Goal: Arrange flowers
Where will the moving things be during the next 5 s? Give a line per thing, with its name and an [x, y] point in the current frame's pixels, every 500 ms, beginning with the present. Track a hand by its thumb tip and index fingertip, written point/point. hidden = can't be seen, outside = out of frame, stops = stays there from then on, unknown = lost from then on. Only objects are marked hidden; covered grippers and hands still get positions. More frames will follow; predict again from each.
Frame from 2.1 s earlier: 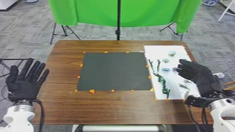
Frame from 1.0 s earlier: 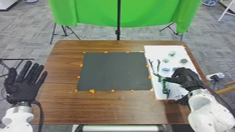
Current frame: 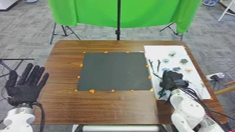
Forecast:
leafy green stem: [163, 87] [146, 79] [125, 73] [95, 80] stops
thin three-branched sprig: [192, 88] [192, 88] [192, 88] [192, 88] [192, 88] [192, 88] hidden [192, 88] [192, 88] [195, 90] [181, 72]
left hand: [13, 71]/[30, 64] [14, 72]/[31, 65] [16, 72]/[33, 65] [21, 71]/[38, 65] [24, 70]/[41, 63] [23, 70]/[40, 64] [18, 75]/[35, 68] [16, 76]/[33, 69] [16, 75]/[32, 68] [18, 76]/[35, 69] [18, 77]/[35, 70]
right hand: [160, 85]/[164, 79] [144, 75]/[148, 71] [124, 69]/[128, 66] [93, 75]/[97, 71] [91, 76]/[94, 71] [90, 74]/[97, 69] [144, 59]/[151, 53] [182, 70]/[190, 65] [198, 90]/[208, 86] [199, 91]/[204, 88] [181, 73]/[184, 72]

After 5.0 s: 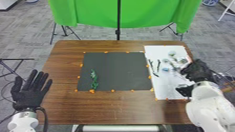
thin three-branched sprig: [181, 72] [137, 70] [119, 77] [115, 77] [113, 78] [110, 81] stops
dark green forked stem: [155, 67] [155, 67] [155, 67] [155, 67] [155, 67] [155, 67] [155, 67] [155, 67] [155, 67] [150, 71] [143, 75]
left hand: [18, 77]/[35, 70] [22, 74]/[38, 68] [26, 72]/[42, 67] [28, 72]/[44, 66] [29, 72]/[45, 67] [29, 73]/[45, 68] [31, 74]/[47, 69] [31, 75]/[47, 69] [31, 75]/[47, 70] [33, 75]/[48, 70] [34, 75]/[49, 70]
right hand: [181, 73]/[184, 72] [138, 70]/[142, 69] [119, 76]/[124, 74] [111, 75]/[120, 73] [110, 81]/[117, 79] [108, 84]/[115, 81] [116, 78]/[125, 75] [145, 69]/[153, 66] [149, 71]/[155, 67] [145, 76]/[148, 73] [139, 81]/[141, 78]

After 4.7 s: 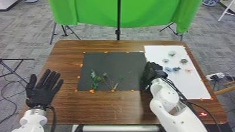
dark green forked stem: [147, 73] [140, 76] [135, 79] [134, 79] [133, 79] [133, 79] [133, 79] [133, 79] [133, 79] hidden [133, 79]
right hand: [142, 80]/[145, 76] [136, 83]/[139, 79] [132, 84]/[135, 80] [131, 84]/[134, 80] [131, 82]/[135, 77] [145, 75]/[149, 67] [167, 68]/[168, 60] [166, 69]/[166, 65] [154, 66]/[153, 63] [101, 66]/[99, 63] [72, 74]/[69, 70]

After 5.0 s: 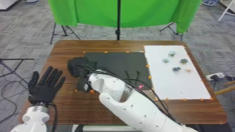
left hand: [36, 72]/[51, 67] [37, 72]/[52, 66] [37, 71]/[52, 66] [36, 74]/[51, 69] [34, 76]/[49, 71] [34, 76]/[49, 71] [36, 75]/[50, 70] [39, 73]/[54, 68] [43, 71]/[57, 66] stops
right hand: [72, 74]/[69, 70] [79, 77]/[76, 72] [84, 78]/[81, 73] [109, 67]/[107, 60] [148, 62]/[148, 55] [177, 70]/[177, 64] [162, 71]/[161, 68] [130, 65]/[128, 62] [98, 59]/[95, 55] [94, 63]/[91, 59] [97, 67]/[94, 62]

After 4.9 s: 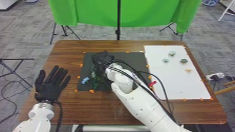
peach flower: [188, 70] [188, 70] [188, 70] hidden hidden [188, 70] hidden [96, 72] [98, 74] [102, 76] [104, 77]
left hand: [42, 70]/[57, 66] [41, 73]/[56, 68] [40, 75]/[55, 71] [38, 77]/[53, 72] [37, 78]/[51, 73] [37, 78]/[51, 73] [37, 79]/[51, 74] [39, 77]/[54, 72] stops
right hand: [96, 67]/[94, 63] [99, 65]/[95, 58] [108, 58]/[105, 49] [157, 55]/[157, 46] [183, 64]/[184, 58] [188, 73]/[189, 69] [175, 64]/[175, 60] [120, 70]/[118, 66] [99, 74]/[97, 70] [102, 77]/[100, 72] [105, 79]/[102, 74]

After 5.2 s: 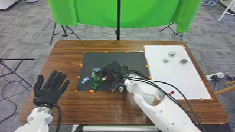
small pale teal flower: [166, 61] [166, 61] [166, 61] [166, 61] hidden hidden [115, 78] stops
right hand: [106, 80]/[102, 74] [135, 69]/[133, 62] [163, 59]/[164, 50] [164, 66]/[164, 61] [154, 64]/[154, 61] [138, 71]/[137, 67] [121, 77]/[120, 72] [126, 74]/[125, 68] [145, 64]/[144, 56] [169, 56]/[170, 47] [181, 64]/[181, 57]

